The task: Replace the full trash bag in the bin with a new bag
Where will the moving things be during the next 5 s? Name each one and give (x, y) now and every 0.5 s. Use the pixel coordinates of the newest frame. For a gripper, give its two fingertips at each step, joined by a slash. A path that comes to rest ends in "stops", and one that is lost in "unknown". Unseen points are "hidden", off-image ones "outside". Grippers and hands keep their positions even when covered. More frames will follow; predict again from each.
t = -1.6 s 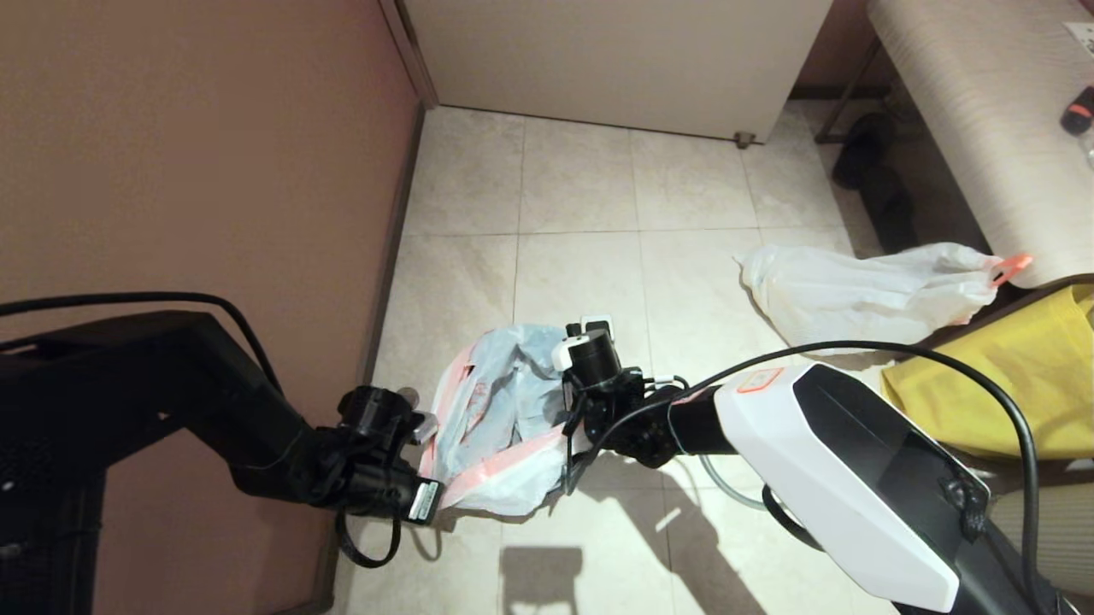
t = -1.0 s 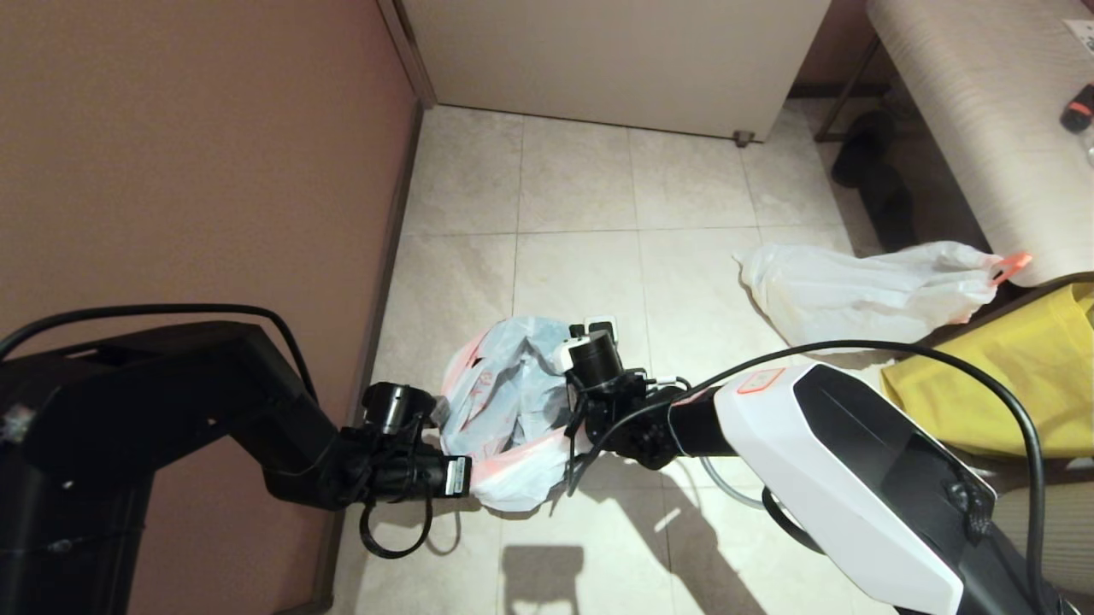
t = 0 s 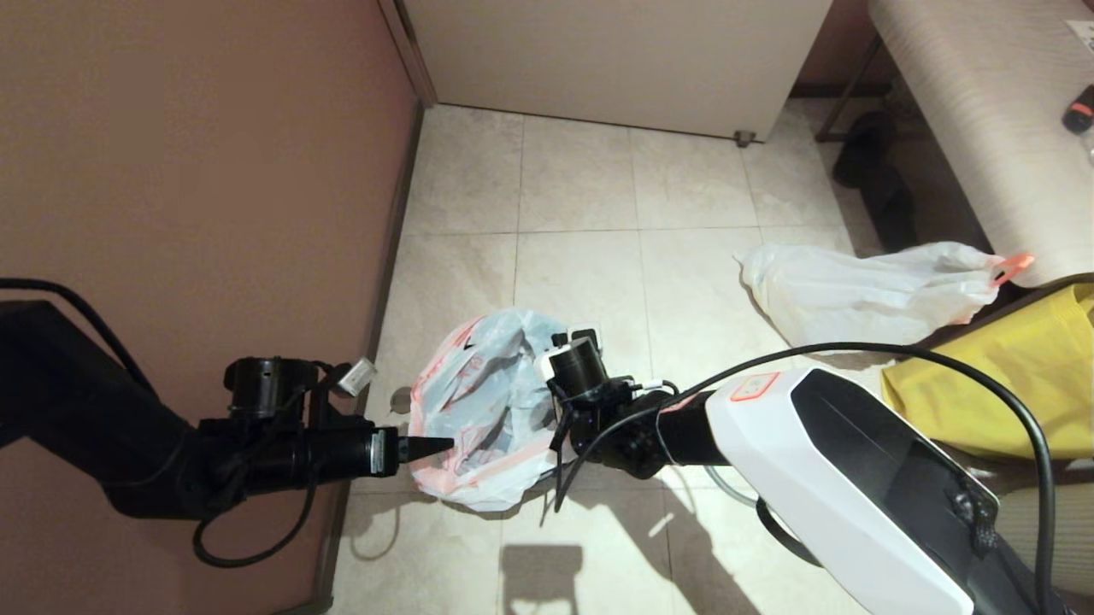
pale blue trash bag with pink drawstring: (497, 410) (497, 409) (496, 408) (496, 409) (498, 410) (501, 413) (504, 413) (503, 415) (484, 434) stops
round black trash bin: (504, 410) (504, 410) (504, 410) (504, 410) (505, 410) (507, 410) (508, 410) (508, 411) (495, 429) stops
robot's left gripper: (411, 442)/(448, 444) (412, 459)/(414, 460) (381, 470)/(382, 470) (426, 444)/(426, 444) (459, 447)/(460, 447) (445, 513)/(445, 514) (437, 512)/(438, 512) (442, 484)/(443, 485) (456, 465)/(457, 465) (445, 478)/(446, 478) (433, 497)/(434, 497)
robot's right gripper: (593, 383)/(601, 382) (601, 386)/(610, 385) (605, 387)/(613, 386) (604, 389)/(612, 387) (603, 399)/(612, 398) (609, 400)/(617, 398) (609, 398)/(618, 398) (609, 404)/(618, 403) (590, 429)/(599, 427) (596, 429)/(604, 428) (603, 426)/(611, 424)

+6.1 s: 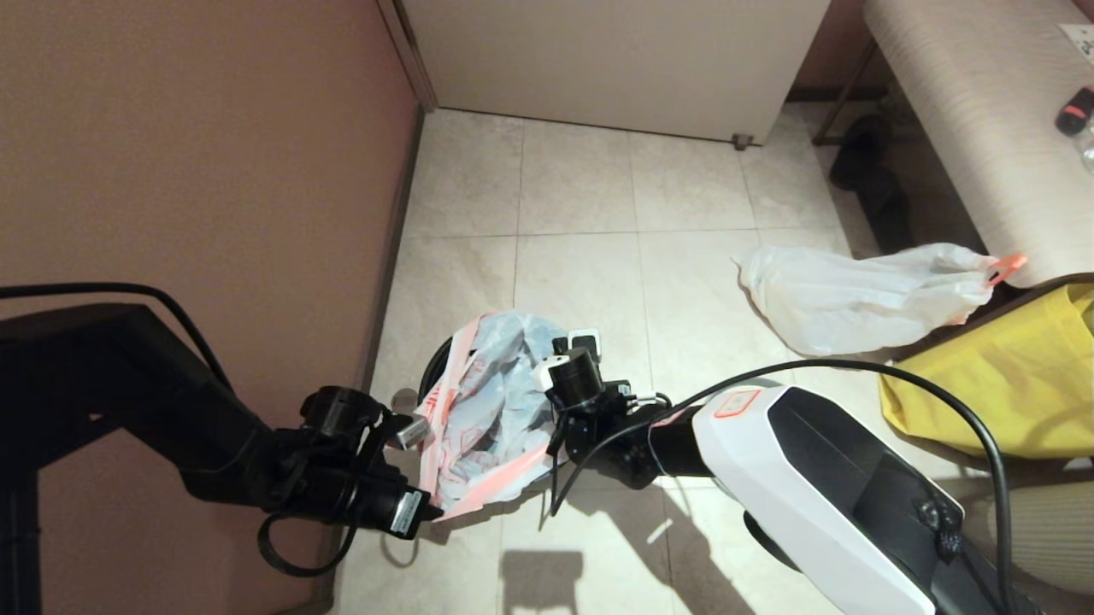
pale blue trash bag with pink drawstring: (499, 410) (503, 406) (507, 402) (514, 395) (517, 392) (525, 389) (531, 388) (535, 390) (540, 391) stops
round black trash bin: (503, 407) (506, 406) (511, 405) (517, 399) (521, 395) (530, 392) (537, 391) (542, 393) stops
robot's left gripper: (433, 518)/(434, 518) (437, 496)/(438, 496) (441, 479)/(442, 479) (441, 449)/(442, 449) (449, 430)/(450, 430) (452, 416)/(452, 416) (455, 415)/(456, 415) (457, 422)/(458, 422) stops
robot's right gripper: (615, 400)/(624, 399) (595, 399)/(604, 399) (588, 408)/(597, 407) (597, 395)/(606, 396) (602, 391)/(612, 391) (617, 379)/(625, 378) (620, 377)/(629, 376) (609, 378)/(652, 370) (625, 403)/(679, 389) (599, 402)/(601, 401) (574, 412)/(575, 412)

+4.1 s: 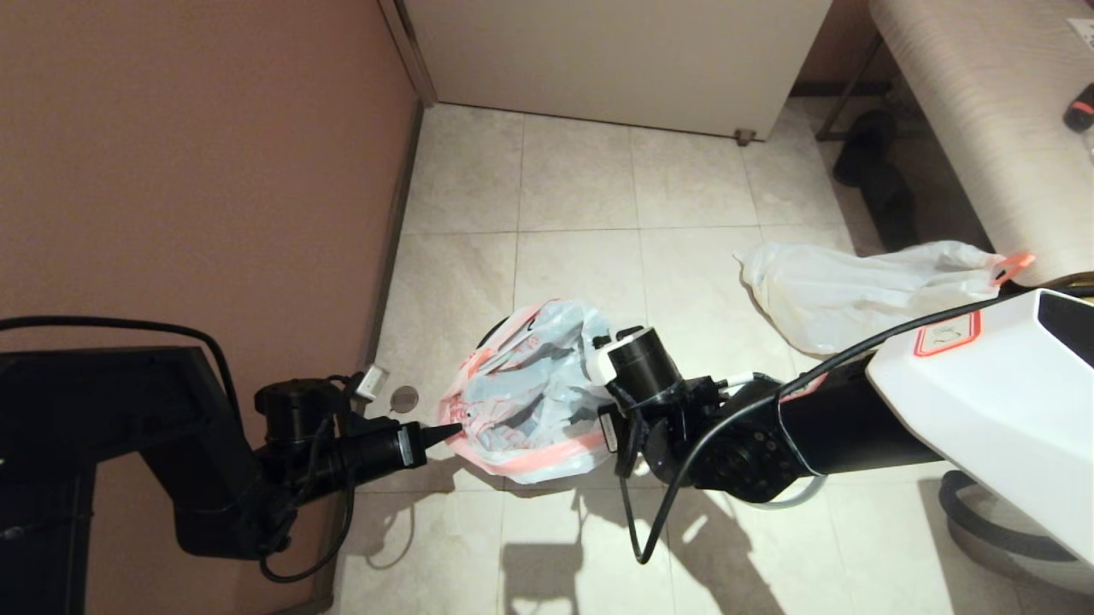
robot's left gripper: (456, 427)/(456, 427) (458, 429)/(459, 429) (460, 427)/(461, 427) (461, 432)/(462, 432) (460, 425)/(460, 425) (457, 419)/(458, 419) (457, 419)/(458, 419) (456, 419)/(457, 419) (456, 418)/(456, 418) (456, 418)/(457, 418) (444, 405)/(445, 405)
robot's right gripper: (618, 406)/(661, 394) (589, 402)/(590, 401) (573, 418)/(575, 418) (568, 444)/(569, 443) (568, 463)/(570, 463) (581, 467)/(582, 466) (586, 478)/(587, 478) (585, 473)/(587, 472) (594, 476)/(596, 475) (606, 455)/(607, 455) (658, 488)/(659, 487)

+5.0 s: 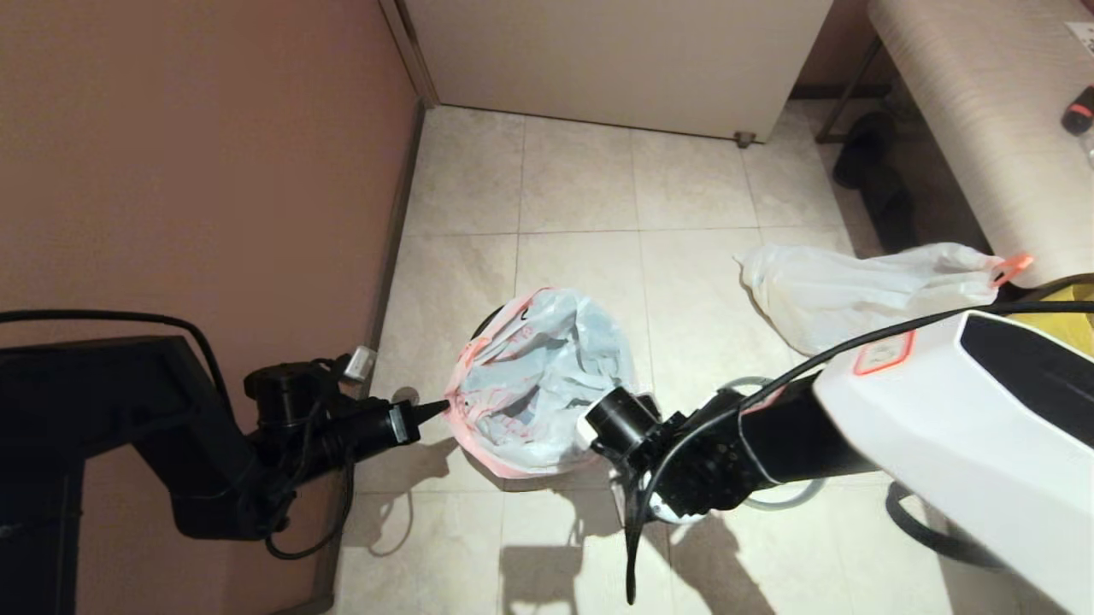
pale blue trash bag with pink drawstring: (540, 383) (540, 383) (540, 383) (540, 383) (538, 381) (534, 365) (545, 378) (552, 382) (552, 379) (578, 413) (585, 422)
round black trash bin: (542, 388) (542, 388) (542, 388) (542, 388) (540, 386) (535, 372) (545, 383) (552, 388) (552, 384) (578, 416) (585, 425)
robot's left gripper: (444, 405)/(445, 405) (458, 370)/(458, 370) (505, 325)/(506, 324) (500, 317)/(501, 317) (494, 317)/(495, 317) (484, 304)/(485, 304) (483, 305)/(484, 305) (488, 326)/(489, 326) (485, 339)/(486, 339) (517, 372)/(517, 372) (527, 381)/(528, 380)
robot's right gripper: (658, 488)/(659, 487) (693, 537)/(694, 536) (653, 526)/(655, 526) (661, 518)/(662, 517) (663, 517)/(665, 517) (664, 518)/(665, 518) (665, 521)/(666, 521) (666, 521)/(667, 521) (667, 520)/(668, 519) (669, 514)/(671, 514) (671, 499)/(672, 499)

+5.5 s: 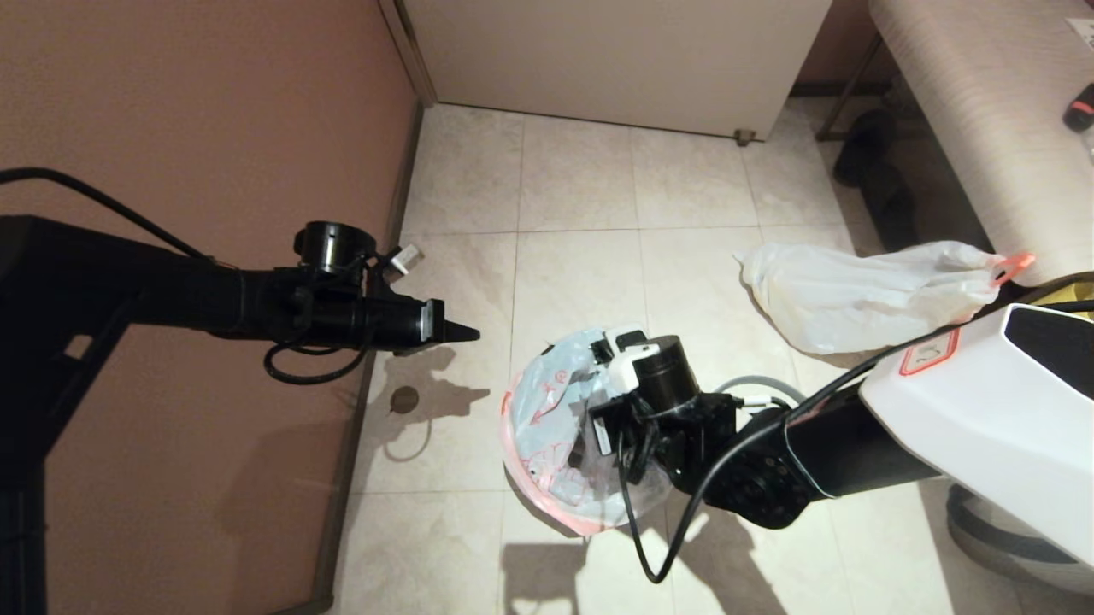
pale blue trash bag with pink drawstring: (591, 430) (596, 441) (600, 451) (604, 461) (603, 444) (599, 427) (597, 427) (596, 427) (587, 421) stops
round black trash bin: (591, 432) (596, 442) (600, 451) (604, 461) (603, 446) (599, 430) (597, 430) (596, 430) (587, 424) stops
robot's left gripper: (472, 337)/(473, 336) (443, 300)/(444, 300) (442, 297)/(442, 296) (445, 298)/(445, 297) (446, 296)/(447, 296) (417, 263)/(418, 263) (354, 308)/(355, 308) (329, 264)/(330, 263) (327, 249)/(328, 249) (403, 260)/(404, 259) (491, 287)/(492, 286)
robot's right gripper: (619, 401)/(620, 400) (615, 401)/(616, 400) (614, 434)/(615, 433) (620, 470)/(621, 469) (610, 447)/(611, 446) (594, 393)/(595, 393) (722, 432)/(723, 432) (742, 464)/(743, 464) (691, 424)/(692, 424) (786, 430)/(788, 430) (841, 450)/(843, 450)

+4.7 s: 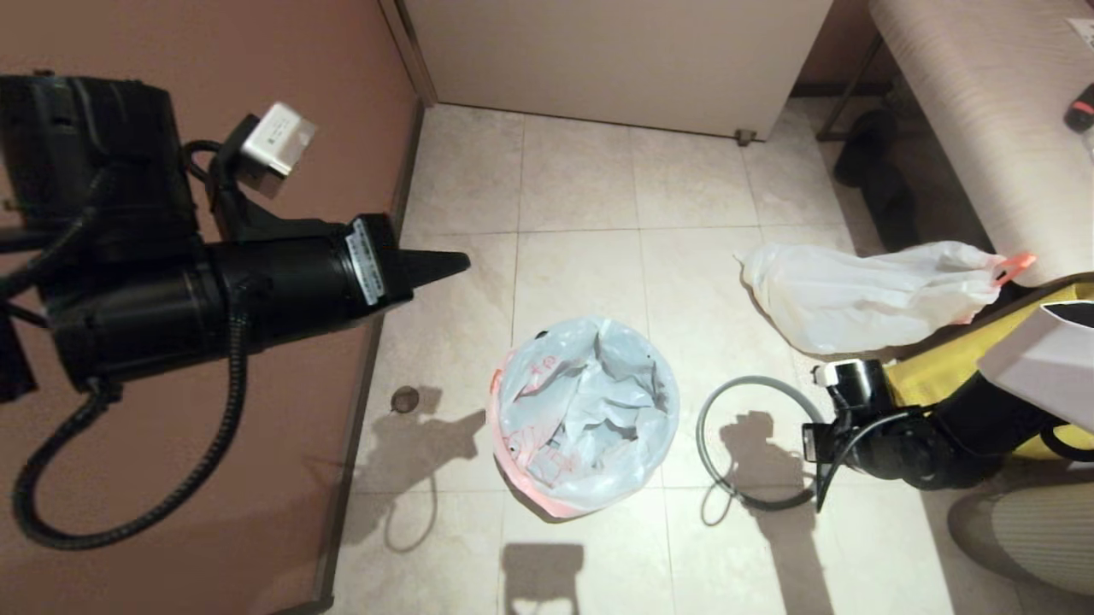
gray bin retaining ring: (762, 442) (762, 442) (763, 443) (766, 447) (775, 489) (793, 447) (824, 306) (769, 218) (617, 318) (593, 381) (578, 419)
robot's left gripper: (460, 261)/(461, 261) (495, 293)/(496, 293) (488, 293)/(490, 293) (483, 291)/(484, 290) (459, 269)/(460, 268) (403, 210)/(405, 209) (355, 159)/(356, 158) (326, 141)/(327, 140) (365, 181)/(366, 180) (372, 188)/(373, 187) (378, 191)/(379, 191)
robot's right gripper: (836, 441)/(838, 441) (833, 449)/(835, 449) (827, 437)/(861, 432) (829, 464)/(858, 457) (841, 494)/(847, 493) (863, 442)/(869, 441) (929, 300)/(938, 298) (901, 217)/(913, 215) (731, 314)/(740, 313) (662, 375)/(669, 374) (674, 400)/(681, 399)

